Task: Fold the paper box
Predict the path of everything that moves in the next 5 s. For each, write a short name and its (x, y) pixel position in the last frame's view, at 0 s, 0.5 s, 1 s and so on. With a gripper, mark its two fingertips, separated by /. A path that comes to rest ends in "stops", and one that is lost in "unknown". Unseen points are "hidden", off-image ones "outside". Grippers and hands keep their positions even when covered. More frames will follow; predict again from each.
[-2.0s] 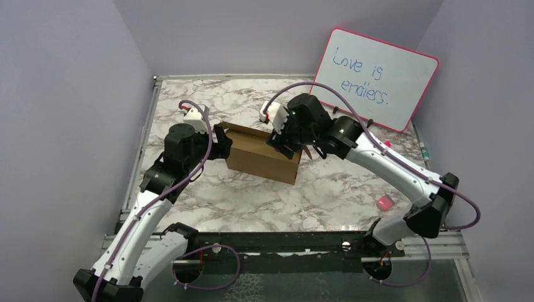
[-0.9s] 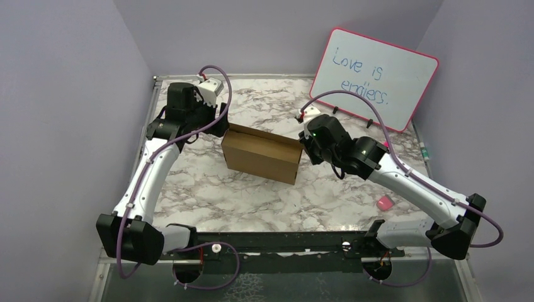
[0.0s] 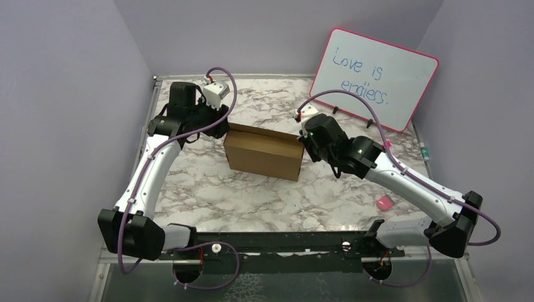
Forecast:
robot's left gripper: (220, 122)/(229, 128) (223, 128)/(228, 130) (223, 133)/(226, 134) (223, 134)/(223, 134) (226, 135)/(226, 135) (227, 136)/(227, 136) (228, 137)/(228, 137) (230, 135)/(230, 135) (233, 132)/(233, 132) (237, 126)/(237, 126) (230, 131)/(230, 131)
robot's right gripper: (311, 144)/(311, 144) (309, 140)/(310, 140) (307, 137)/(308, 137) (305, 135)/(305, 135) (305, 138)/(306, 138) (304, 141)/(305, 141) (306, 142)/(307, 142) (308, 145)/(308, 145) (309, 146)/(309, 146) (310, 147)/(311, 146) (306, 147)/(306, 147)

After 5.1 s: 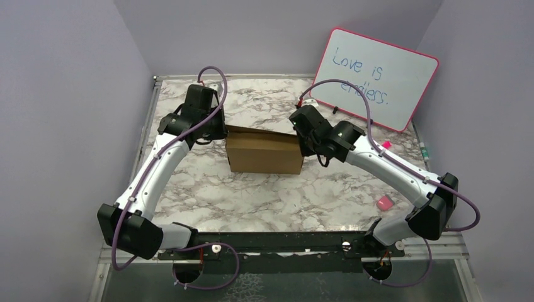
robot's left gripper: (228, 134)/(228, 134) (226, 144)/(226, 144) (219, 146)/(231, 145) (209, 142)/(227, 135) (215, 137)/(227, 129) (223, 146)/(233, 139) (224, 146)/(233, 141) (229, 140)/(237, 134) (226, 144)/(235, 137) (227, 148)/(233, 143) (228, 151)/(232, 147)
robot's right gripper: (304, 147)/(305, 147) (302, 147)/(303, 146) (297, 151)/(309, 149) (301, 134)/(320, 135) (300, 133)/(312, 137) (297, 142)/(306, 145) (296, 143)/(303, 144) (300, 136)/(306, 137) (304, 139)/(313, 140) stops

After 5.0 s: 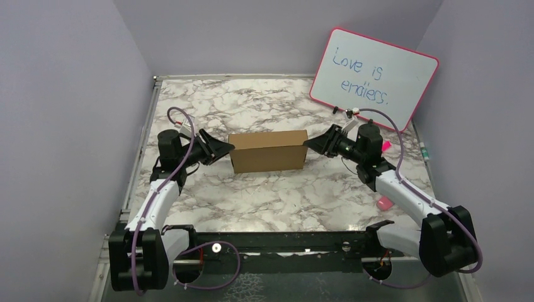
robot's left gripper: (228, 151)/(232, 146) (227, 151)/(231, 147) (227, 150)/(230, 146) (226, 150)/(229, 146) (226, 149)/(229, 146) (226, 148)/(228, 145) (222, 147)/(227, 141) (205, 127)/(219, 123) (230, 119)/(248, 133) (246, 126)/(257, 148) (254, 126)/(261, 148)
robot's right gripper: (306, 142)/(310, 143) (306, 140)/(310, 141) (304, 138)/(308, 141) (303, 134)/(307, 138) (303, 138)/(305, 139) (304, 138)/(305, 138) (305, 135)/(306, 135) (306, 128)/(314, 130) (315, 140)/(329, 132) (321, 150)/(337, 137) (322, 151)/(338, 137)

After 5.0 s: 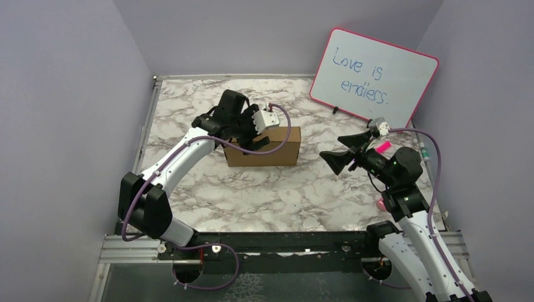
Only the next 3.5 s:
robot's left gripper: (254, 127)/(261, 148) (257, 129)/(262, 146) (255, 130)/(260, 145) (258, 132)/(264, 153) (264, 144)/(271, 169) (237, 135)/(256, 152) (189, 129)/(215, 129) (160, 143)/(189, 139)
robot's right gripper: (322, 151)/(338, 137) (322, 152)/(338, 138) (323, 151)/(340, 137) (323, 151)/(340, 138) (322, 152)/(339, 139) (329, 147)/(349, 139) (353, 138)/(379, 137) (368, 138)/(396, 140)

